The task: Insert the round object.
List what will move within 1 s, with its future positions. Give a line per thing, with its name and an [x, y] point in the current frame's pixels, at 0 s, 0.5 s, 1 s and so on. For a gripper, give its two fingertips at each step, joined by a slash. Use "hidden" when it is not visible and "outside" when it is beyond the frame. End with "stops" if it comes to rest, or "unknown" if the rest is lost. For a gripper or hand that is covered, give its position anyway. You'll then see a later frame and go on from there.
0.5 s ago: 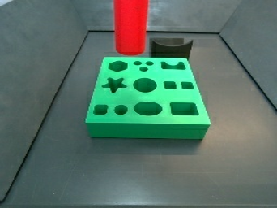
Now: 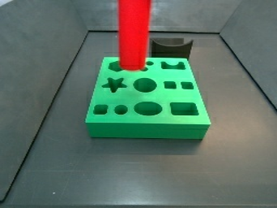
red cylinder: [134, 30] [138, 46] [146, 48]
robot gripper: outside [123, 32]/[155, 33] [132, 35]/[163, 36]

